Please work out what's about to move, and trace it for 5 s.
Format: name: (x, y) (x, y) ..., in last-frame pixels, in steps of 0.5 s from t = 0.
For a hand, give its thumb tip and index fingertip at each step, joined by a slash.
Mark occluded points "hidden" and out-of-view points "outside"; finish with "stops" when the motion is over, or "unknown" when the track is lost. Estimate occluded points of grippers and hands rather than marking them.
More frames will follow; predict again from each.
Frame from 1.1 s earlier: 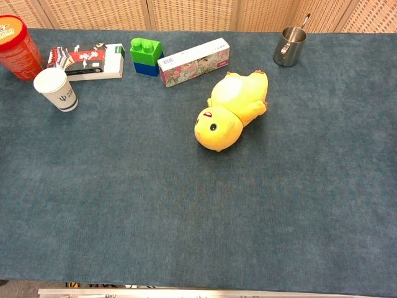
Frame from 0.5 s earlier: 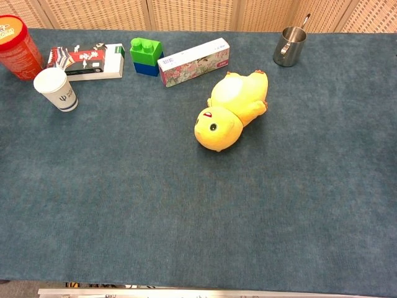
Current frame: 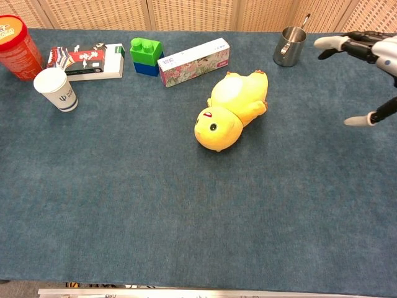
five-fingered robot hand: (345, 122)/(315, 43) (262, 103)/(246, 52) (218, 104)/(207, 63) (196, 112)/(189, 75) (197, 114)/(191, 78) (203, 110)/(197, 75) (195, 117)/(189, 83) (213, 105)/(208, 70) (258, 84)/(250, 34) (350, 87)/(347, 8) outside

